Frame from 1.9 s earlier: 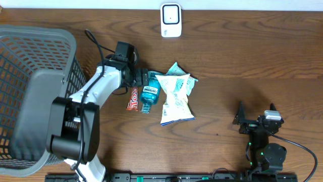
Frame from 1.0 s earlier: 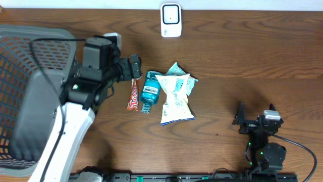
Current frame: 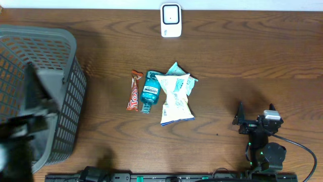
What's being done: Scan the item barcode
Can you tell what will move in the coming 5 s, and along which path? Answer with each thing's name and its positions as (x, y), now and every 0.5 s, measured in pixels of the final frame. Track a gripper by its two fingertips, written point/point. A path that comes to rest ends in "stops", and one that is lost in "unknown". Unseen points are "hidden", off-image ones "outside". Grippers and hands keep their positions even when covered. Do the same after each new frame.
left gripper: (29, 63)/(27, 81) (21, 109)/(22, 126) (13, 156)/(16, 171) (37, 145)/(22, 179) outside outside (89, 159)/(29, 161) (96, 152)/(46, 152) (112, 136)/(74, 131) (115, 133)/(80, 126) (116, 133)/(80, 126)

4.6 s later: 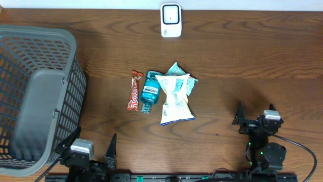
right gripper: (241, 102)/(272, 103) (241, 102)/(272, 103) (241, 102)/(272, 103) (238, 105)/(269, 105) (235, 109)/(265, 109) (229, 113)/(257, 114) (214, 123)/(234, 122) (215, 120)/(226, 120) (221, 107)/(225, 109) (207, 93)/(211, 95) (181, 87)/(186, 88)

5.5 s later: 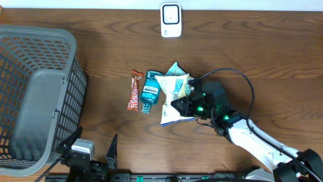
white snack bag: (176, 99) (177, 104) (179, 108) stops
right gripper: (171, 103)/(176, 103) (182, 104)/(186, 105) (187, 101)/(190, 106) (177, 107)/(181, 104) (172, 92)/(176, 94) (177, 93)/(180, 97) (184, 99)/(186, 104) (191, 106)/(193, 111) (196, 109)/(196, 116) (191, 106)/(191, 112) (182, 98)/(182, 104)

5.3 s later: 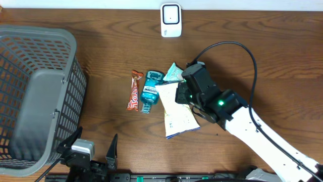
white snack bag: (178, 109) (178, 109) (178, 109) (177, 113) (177, 115) (177, 115) (177, 115) (174, 115) (170, 116) (169, 113) (170, 112)
right gripper: (176, 93)/(176, 98) (169, 87)/(170, 93) (163, 82)/(164, 87) (165, 91)/(167, 95) (167, 100)/(168, 105) (171, 102)/(173, 108) (176, 101)/(178, 109) (173, 120)/(179, 108) (172, 125)/(182, 103) (173, 118)/(182, 101) (177, 109)/(184, 104)

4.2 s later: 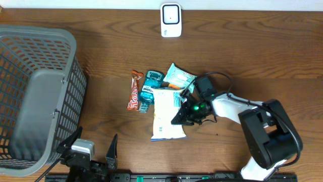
white snack bag: (169, 114) (170, 113) (170, 111) (160, 113) (155, 111) (183, 109) (196, 110) (200, 110) (196, 111) (205, 103) (211, 93)
teal wipes packet: (180, 78) (180, 78) (180, 78) (180, 78) (181, 76) (186, 67) stops
small orange packet: (173, 93) hidden hidden (173, 93) (173, 91) (178, 84) stops
right gripper: (171, 123)/(181, 100) (175, 114)/(183, 102) (179, 105)/(185, 105) (160, 110)/(174, 113) (159, 114)/(167, 113) (187, 105)/(190, 107) (197, 106)/(200, 108) (198, 107)/(202, 108) (196, 104)/(199, 105) (204, 95)/(208, 97) (210, 85)/(213, 88)

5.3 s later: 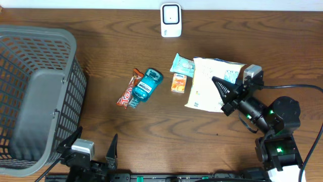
white snack bag: (213, 85) (211, 88) (210, 84) (203, 77) hidden hidden hidden (284, 19) hidden hidden (322, 104)
right gripper: (212, 78)/(215, 82) (209, 80)/(213, 84) (210, 76)/(214, 80) (204, 69)/(208, 73) outside outside outside (279, 10)/(281, 13) (289, 24)/(291, 28) (303, 43)/(306, 48) (244, 42)/(247, 45)

